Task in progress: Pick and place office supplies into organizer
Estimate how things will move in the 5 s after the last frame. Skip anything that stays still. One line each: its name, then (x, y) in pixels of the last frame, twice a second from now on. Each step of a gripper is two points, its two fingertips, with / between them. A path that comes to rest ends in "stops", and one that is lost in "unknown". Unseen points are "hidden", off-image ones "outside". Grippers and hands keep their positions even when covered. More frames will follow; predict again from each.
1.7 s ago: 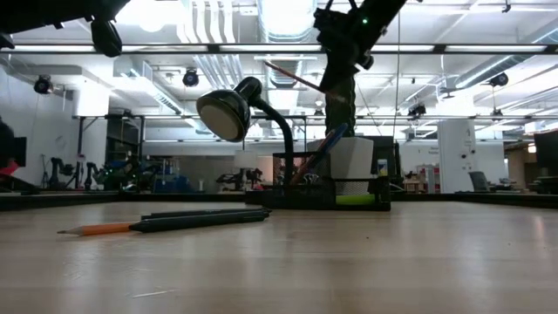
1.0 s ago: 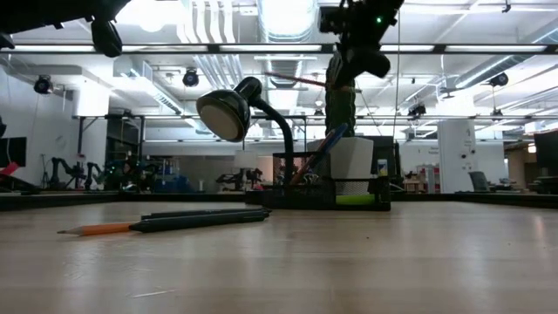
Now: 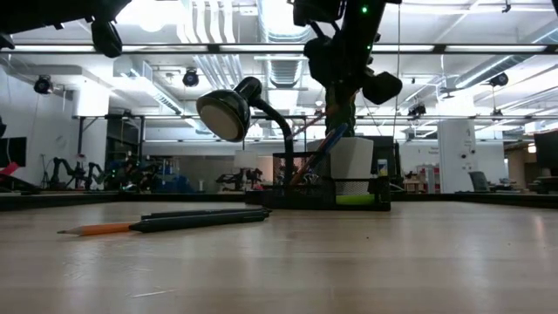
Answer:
orange pencil: (317, 120) (317, 128) (314, 139) (307, 149) (305, 151) (305, 158) (306, 163) stops
robot's right gripper: (339, 105)/(339, 105) (339, 103)/(339, 103) (334, 111)/(333, 110) (324, 123)/(324, 123) (320, 125)/(319, 124) (320, 124)/(318, 123) (322, 117)/(315, 113) (293, 73)/(291, 67) outside outside (212, 99)/(207, 103)

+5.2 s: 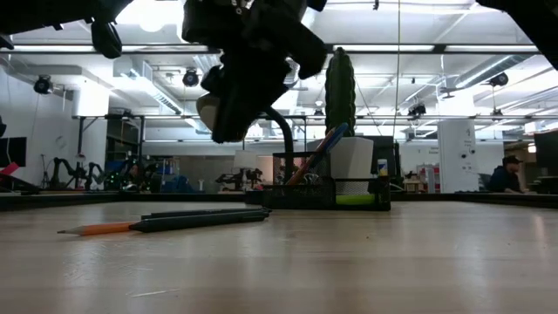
black pen: (200, 222) (200, 222) (200, 222) (200, 222) (201, 222) (209, 222) (219, 210) (216, 150) (194, 91) (203, 70) hidden
robot's right gripper: (222, 138)/(216, 140) (234, 179)/(224, 178) (215, 190)/(206, 187) (217, 208)/(208, 205) (233, 227)/(223, 224) (234, 230)/(229, 228) (254, 225)/(253, 225) (244, 157)/(243, 158) (209, 96)/(209, 97) (208, 74)/(208, 74) (209, 34)/(210, 34)

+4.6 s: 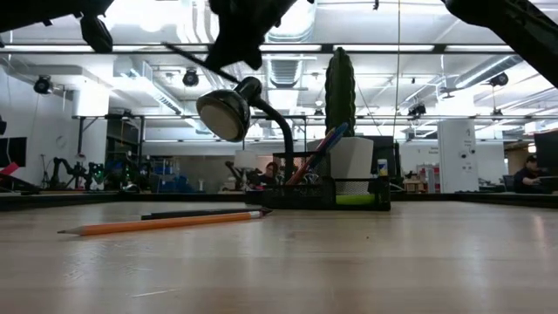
black pen: (205, 65) hidden hidden hidden hidden hidden hidden (287, 10) (292, 47) (299, 79) (306, 91)
robot's right gripper: (206, 66)/(206, 66) (214, 33)/(214, 33) outside outside outside outside outside (274, 5)/(274, 6) (281, 63)/(281, 64) (291, 89)/(292, 89) (302, 101)/(303, 101)

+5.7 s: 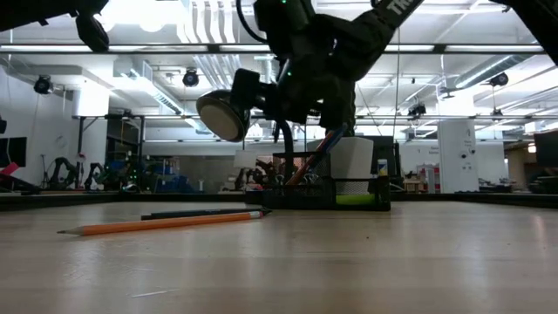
black pen: (282, 109) (284, 108) (287, 119) (289, 129) (290, 138) (291, 145) (292, 152) (290, 157) (283, 160) stops
robot's right gripper: (278, 116)/(279, 116) (283, 117)/(283, 117) (285, 119)/(285, 119) (291, 123)/(291, 123) (294, 126)/(294, 126) (294, 130)/(295, 130) (293, 133)/(294, 133) (290, 133)/(298, 134) (282, 112)/(289, 112) (269, 41)/(276, 42) outside

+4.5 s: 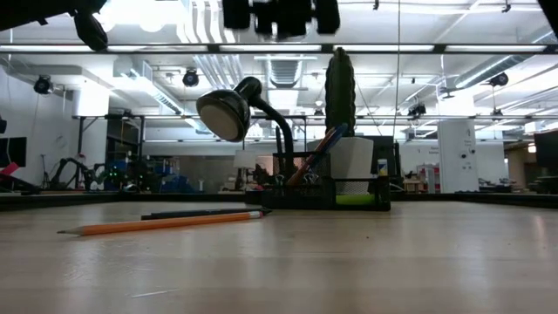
robot's right gripper: (269, 41)/(276, 42) outside outside outside (203, 30)/(196, 35) (190, 84)/(183, 86) (201, 161)/(193, 159) (222, 192)/(211, 188) (232, 208)/(222, 205) (232, 228)/(223, 224) (248, 231)/(242, 229)

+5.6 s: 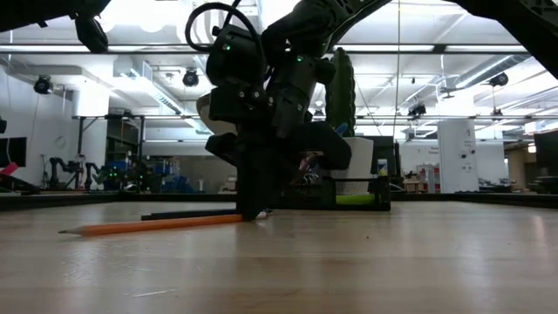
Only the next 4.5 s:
orange pencil: (163, 223) (175, 222) (179, 175) (212, 151) (244, 126) (277, 102) (307, 96) (331, 93) (331, 102) (331, 112)
robot's right gripper: (248, 236)/(247, 236) (249, 218)/(249, 218) (253, 174)/(253, 174) (262, 106)/(262, 106) (288, 87)/(288, 87) (307, 91)/(307, 91) (319, 86)/(319, 86) (367, 82)/(367, 82) (382, 97)/(382, 97) (362, 92)/(362, 92)

